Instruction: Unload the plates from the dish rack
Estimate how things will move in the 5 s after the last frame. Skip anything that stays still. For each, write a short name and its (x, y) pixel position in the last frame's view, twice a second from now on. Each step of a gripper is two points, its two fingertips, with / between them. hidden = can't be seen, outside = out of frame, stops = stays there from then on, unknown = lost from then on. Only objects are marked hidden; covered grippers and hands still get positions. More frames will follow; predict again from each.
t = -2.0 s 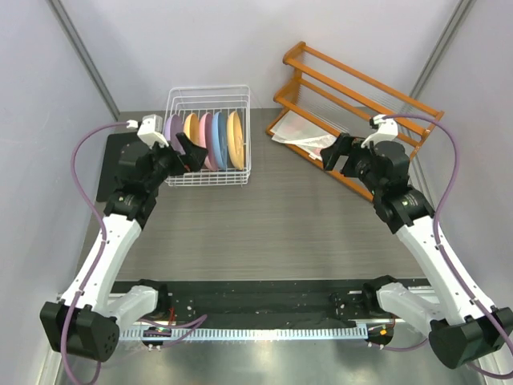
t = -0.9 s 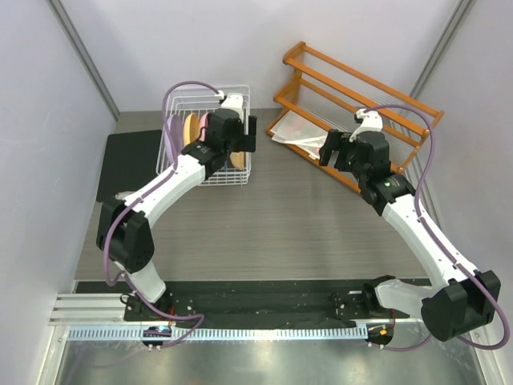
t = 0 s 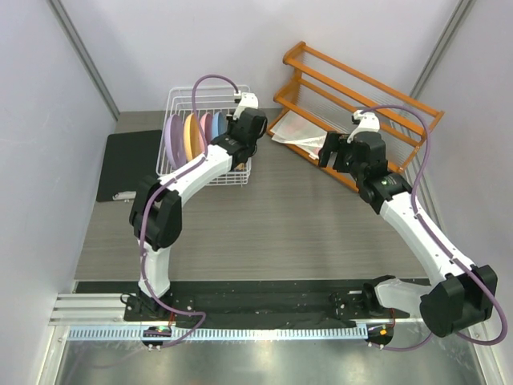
yellow plate: (235, 140) (233, 138) (231, 129) (243, 139) (271, 174) (280, 183) (279, 186) (281, 182) (282, 181) (290, 195) (295, 209)
robot's left gripper: (232, 132)/(236, 133) (227, 130)/(229, 131) (223, 122)/(225, 122) (225, 115)/(226, 115) (248, 167)/(249, 167) (253, 171)/(254, 171) (250, 177)/(251, 177) (254, 174)/(255, 174) (252, 174)/(253, 174) (216, 166)/(245, 163) (189, 155)/(218, 149)
robot's right gripper: (320, 152)/(348, 154) (318, 155)/(345, 158) (316, 156)/(343, 159) (313, 158)/(340, 160) (301, 173)/(322, 176) (299, 181)/(317, 185) (298, 182)/(314, 186) (299, 183)/(308, 186) (309, 183)/(309, 183) (323, 192)/(323, 192) (323, 214)/(324, 214)

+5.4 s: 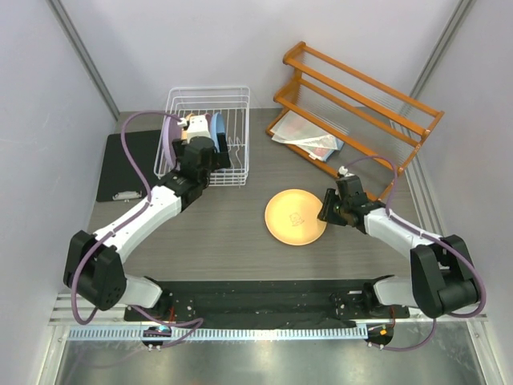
blue plate: (218, 141) (218, 141) hidden hidden hidden (215, 130) (235, 133) (257, 150) (268, 171) (274, 186) (284, 193)
robot's left gripper: (193, 155)/(222, 151) (203, 139)/(229, 137) (207, 133)/(230, 132) (206, 136)/(214, 135) (205, 136)/(206, 136) (210, 126)/(211, 126) (212, 118)/(213, 118) (237, 168)/(238, 168) (245, 177)/(246, 177) (245, 179)/(246, 179) (223, 172)/(251, 170)
robot's right gripper: (319, 216)/(327, 218) (324, 204)/(341, 207) (324, 206)/(341, 210) (326, 204)/(341, 208) (323, 205)/(343, 209) (324, 203)/(348, 208) (321, 195)/(346, 200) (303, 179)/(323, 182) (297, 182)/(312, 184) (299, 186)/(299, 186) (314, 193)/(314, 193)

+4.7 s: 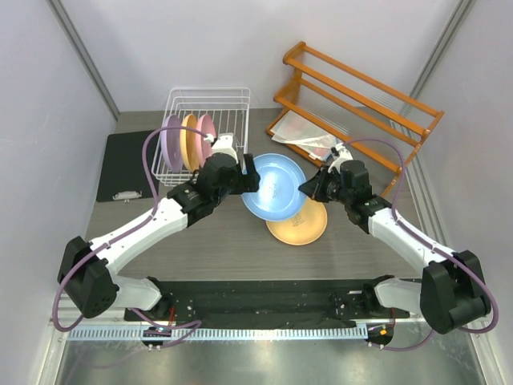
blue plate: (273, 187) (292, 198) (296, 208) (296, 216) stops
pink plate: (205, 143) (205, 143) (205, 143) (205, 143) (205, 143) hidden hidden hidden (199, 137) (210, 131) (240, 146)
robot's left gripper: (235, 177)/(258, 176) (206, 167)/(237, 165) (192, 162)/(223, 159) (183, 157)/(213, 152) (184, 147)/(213, 143) (194, 136)/(213, 135) (193, 134)/(201, 133) (195, 134)/(197, 134) (193, 133)/(194, 133) (196, 126)/(197, 126) (206, 129)/(206, 129)
robot's right gripper: (302, 187)/(302, 187) (321, 200)/(321, 200) (324, 209)/(325, 209) (318, 206)/(335, 209) (327, 199)/(346, 202) (328, 201)/(343, 204) (326, 202)/(341, 205) (326, 203)/(340, 205) (325, 203)/(339, 205) (325, 200)/(339, 203) (319, 193)/(334, 195)

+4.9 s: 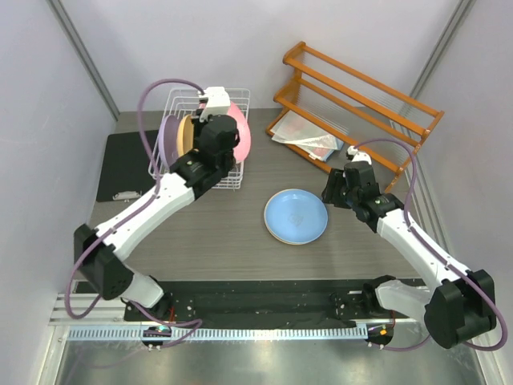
pink plate: (234, 133) (259, 186) (268, 188) (273, 189) (280, 197) (293, 205) (296, 212) stops
robot's left gripper: (198, 123)/(199, 123) (229, 173)/(229, 173) (237, 178)/(238, 178) (242, 179)/(242, 179) (223, 178)/(252, 176) (188, 166)/(219, 162) (171, 160)/(201, 155) (171, 151)/(200, 147) (173, 141)/(185, 139) (175, 140)/(176, 140) (181, 139)/(181, 139)
robot's right gripper: (323, 194)/(338, 196) (304, 181)/(317, 183) (298, 182)/(310, 185) (297, 191)/(305, 192) (309, 196)/(309, 196) (323, 206)/(324, 206) (322, 207)/(328, 209) (327, 196)/(347, 200) stops

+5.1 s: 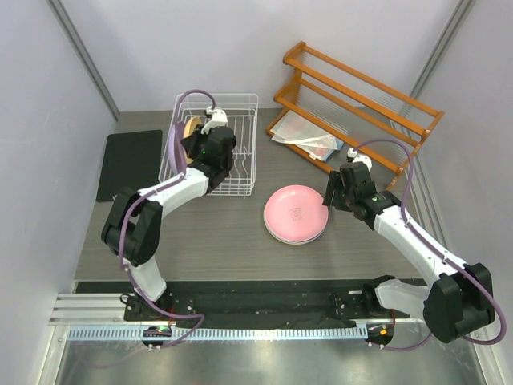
yellow plate: (192, 144) (193, 144) (197, 140) (209, 129) (225, 129) (262, 181) (271, 186) (296, 200) (297, 212) stops
robot's left gripper: (183, 139)/(183, 139) (186, 138)/(186, 138) (190, 134)/(190, 134) (184, 130)/(185, 130) (194, 126)/(194, 126) (234, 174)/(234, 174) (243, 180)/(246, 180) (204, 170)/(235, 169) (169, 168)/(198, 162) (169, 154)/(196, 147) (171, 146)/(178, 144)
robot's right gripper: (325, 198)/(344, 201) (325, 198)/(344, 202) (325, 200)/(344, 203) (324, 201)/(342, 204) (320, 201)/(339, 204) (300, 187)/(318, 190) (300, 187)/(300, 187) (327, 202)/(327, 202) (326, 214)/(329, 214) (322, 205)/(340, 208) (324, 200)/(343, 204)

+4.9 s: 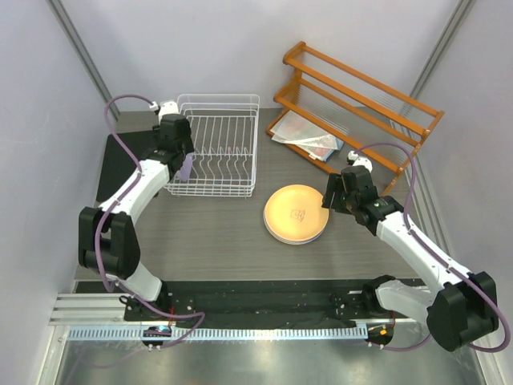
purple plate: (182, 152) (182, 150) hidden (173, 133) (203, 134) (252, 173) (266, 185) (282, 194) (295, 203) (297, 210) (297, 211)
robot's left gripper: (171, 146)/(184, 142) (167, 146)/(172, 145) (166, 142)/(169, 142) (161, 133)/(162, 133) (173, 129)/(174, 129) (226, 169)/(226, 169) (245, 181)/(245, 181) (225, 178)/(253, 178) (206, 195)/(235, 195) (199, 198)/(228, 197) (192, 195)/(222, 193)
robot's right gripper: (324, 199)/(343, 203) (324, 201)/(343, 205) (323, 202)/(342, 206) (323, 203)/(342, 206) (319, 201)/(338, 204) (302, 185)/(318, 187) (294, 188)/(306, 189) (310, 196)/(310, 196) (326, 206)/(326, 206) (322, 210)/(327, 211) (325, 197)/(348, 201)

